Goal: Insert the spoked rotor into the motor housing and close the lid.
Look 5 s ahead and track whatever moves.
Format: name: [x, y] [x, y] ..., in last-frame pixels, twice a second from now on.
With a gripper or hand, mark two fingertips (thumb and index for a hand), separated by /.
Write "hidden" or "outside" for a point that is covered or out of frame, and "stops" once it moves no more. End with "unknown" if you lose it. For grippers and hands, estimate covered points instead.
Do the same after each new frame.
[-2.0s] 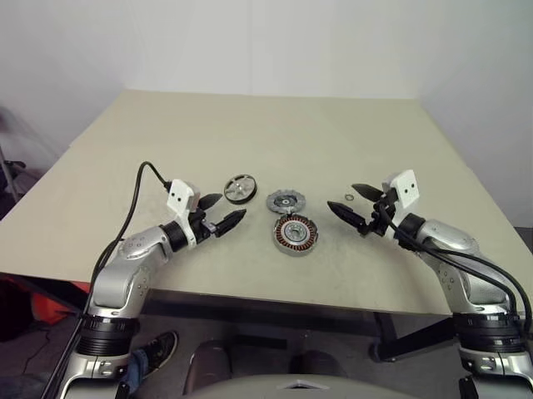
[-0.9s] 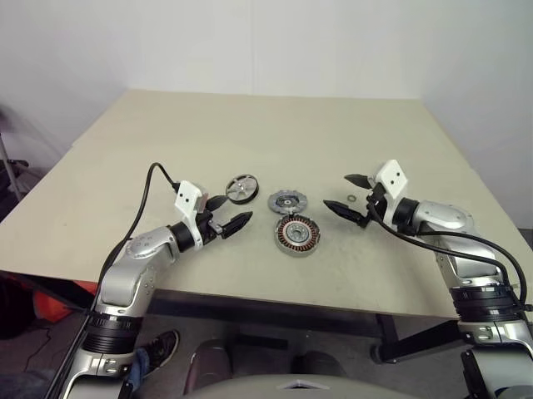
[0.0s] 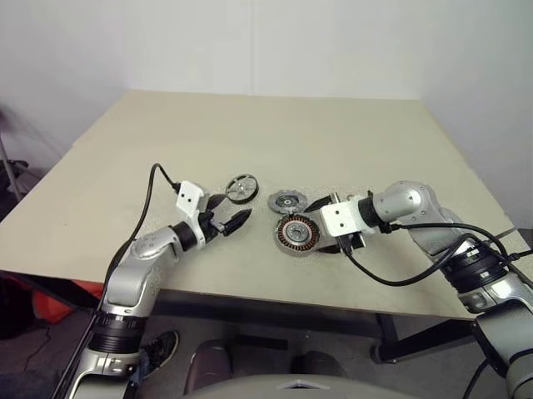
motor housing with copper coils: [297, 235] [296, 235] [296, 235] [296, 234] [297, 210] [298, 203] [297, 200] stops
gray housing lid: [287, 201] [286, 201] [286, 201] [282, 202] [291, 184] [293, 177] [294, 175] [294, 172] [294, 172] [294, 172] hidden
right gripper: [304, 211]/[316, 250] [296, 228]/[312, 265] [296, 234]/[311, 268] [297, 234]/[305, 254] [300, 210]/[301, 229] [318, 195]/[313, 212] [339, 182]/[326, 198] [361, 170]/[339, 185] [361, 169]/[340, 184] [362, 168]/[341, 183] [362, 164]/[340, 179]
human hand: outside outside outside outside outside outside outside [351, 189]/[342, 195] [348, 188]/[341, 194] [346, 188]/[339, 192] [284, 230]/[276, 227]

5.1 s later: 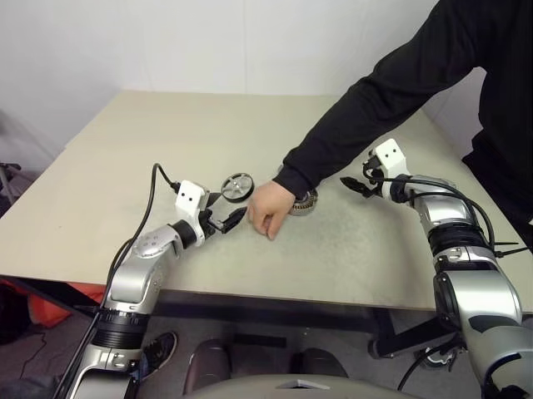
small metal washer: hidden [266, 232] [270, 232] [270, 233] [268, 234] [268, 234] [268, 235] [268, 235] [268, 234] [271, 225] [287, 197]
left gripper: [222, 193]/[247, 207] [222, 192]/[247, 206] [240, 200]/[263, 219] [261, 213]/[280, 238] [274, 224]/[290, 252] [271, 225]/[286, 248] [268, 226]/[281, 245] [268, 229]/[276, 241] [268, 228]/[274, 238] [270, 221]/[276, 228] [285, 193]/[291, 199]
right gripper: [362, 164]/[340, 179] [364, 165]/[341, 180] [338, 182]/[321, 205] [342, 195]/[324, 218] [347, 195]/[328, 218] [348, 191]/[329, 213] [350, 186]/[330, 208] [352, 182]/[331, 203] stops
human hand: [272, 239]/[264, 234] [301, 170]/[291, 161] outside outside outside outside outside outside outside outside outside

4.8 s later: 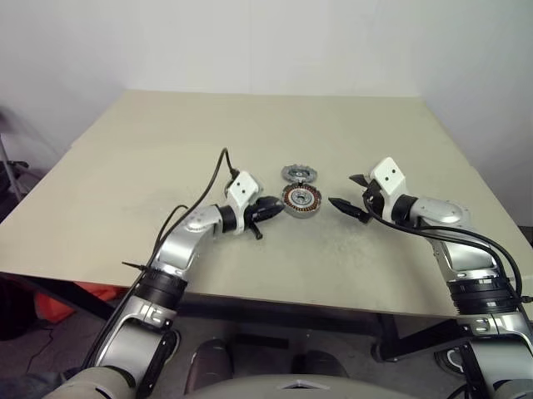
motor housing with copper coils: [301, 200] [302, 200] [311, 201] [313, 202] [312, 202] [308, 201] [305, 201] stops
gray housing lid: [299, 174] [301, 174] [308, 175] [311, 175] [310, 175] [306, 174] [303, 174] [301, 173] stops
small metal washer: [281, 204] [297, 188] [306, 197] [312, 198] [311, 198] [307, 197] [305, 197] [302, 196] hidden hidden [304, 195]
left gripper: [279, 199]/[285, 205] [295, 182]/[301, 189] [303, 190]/[308, 195] [310, 184]/[316, 191] [297, 170]/[305, 177] [233, 170]/[247, 177] [227, 173]/[240, 181] [223, 176]/[238, 181] stops
right gripper: [349, 177]/[328, 198] [353, 183]/[331, 203] [356, 183]/[335, 203] [357, 185]/[335, 204] [352, 183]/[329, 202] [328, 179]/[306, 197] [314, 179]/[293, 197] [301, 183]/[285, 197] [295, 186]/[289, 191] [298, 188]/[294, 192] [304, 190]/[300, 193]

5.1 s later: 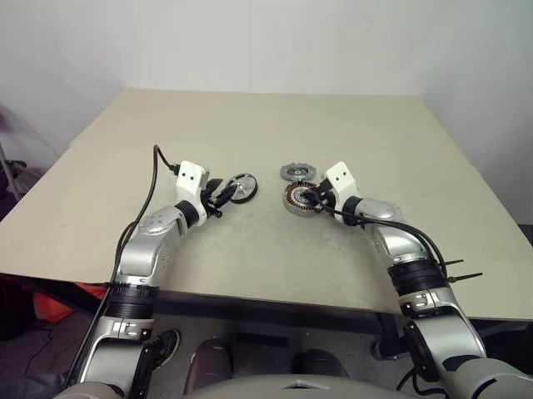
left gripper: [223, 180]/[237, 185] [224, 182]/[238, 188] [224, 183]/[238, 190] [225, 185]/[238, 192] [226, 186]/[239, 193] [225, 186]/[238, 193] [226, 188]/[239, 193] [247, 191]/[251, 194] [219, 192]/[222, 195] [238, 188]/[240, 193] [250, 186]/[252, 191]
right gripper: [306, 190]/[301, 194] [305, 191]/[300, 194] [304, 191]/[300, 195] [313, 183]/[295, 196] [307, 183]/[303, 186] [310, 189]/[306, 192] [305, 179]/[301, 182] [318, 163]/[314, 165] [321, 164]/[316, 166] stops

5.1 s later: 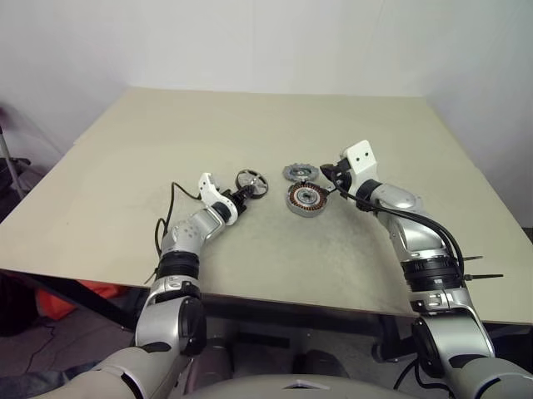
spoked rotor: [252, 184] [270, 177] [294, 179] [311, 190] [314, 194] [315, 194] [311, 195] [311, 198] [312, 198] [309, 198] [305, 198]
left gripper: [252, 185]/[254, 190] [270, 179]/[271, 184] [293, 180]/[293, 185] [311, 190]/[310, 195] [314, 193]/[313, 199] [313, 191]/[311, 199] [301, 186]/[298, 194] [260, 190]/[257, 195] [247, 189]/[246, 194] [240, 194]/[239, 199] [238, 199]/[236, 204]
right gripper: [323, 165]/[320, 167] [352, 171]/[348, 174] [373, 177]/[369, 180] [372, 178]/[367, 181] [370, 178]/[366, 180] [370, 178]/[366, 180] [363, 176]/[359, 179] [329, 170]/[325, 173] [325, 193]/[322, 196] [325, 194]/[327, 206] [315, 196]/[321, 219]

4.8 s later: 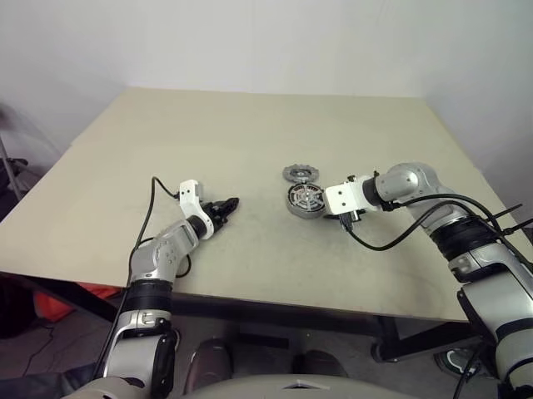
motor housing with copper coils: [306, 201] [303, 200] [303, 197] [302, 199] [300, 201] [296, 204] [282, 212] [287, 211] [291, 212] stops
gray housing lid: [301, 174] [298, 174] [299, 173] [313, 187] [327, 202] [334, 210] [323, 213] [328, 213] [332, 213] [333, 209] [322, 195]
spoked rotor: [306, 198] [304, 197] [305, 195] [304, 197] [302, 199] [298, 201] [282, 209] [287, 208] [291, 208] stops
left gripper: [238, 199]/[237, 204] [236, 200]/[235, 205] [234, 201]/[233, 206] [232, 204]/[231, 209] [230, 206]/[229, 212] [228, 209]/[227, 214] [229, 207]/[227, 213] [234, 205]/[232, 211] [239, 204]/[238, 209] stops
right gripper: [318, 195]/[324, 217] [311, 198]/[316, 223] [311, 199]/[311, 214] [302, 200]/[301, 211] [292, 201]/[291, 207] [284, 203]/[282, 206] [267, 204]/[266, 209] [311, 164]/[311, 168] [326, 205]/[329, 211] [331, 204]/[333, 217] [315, 177]/[317, 189]

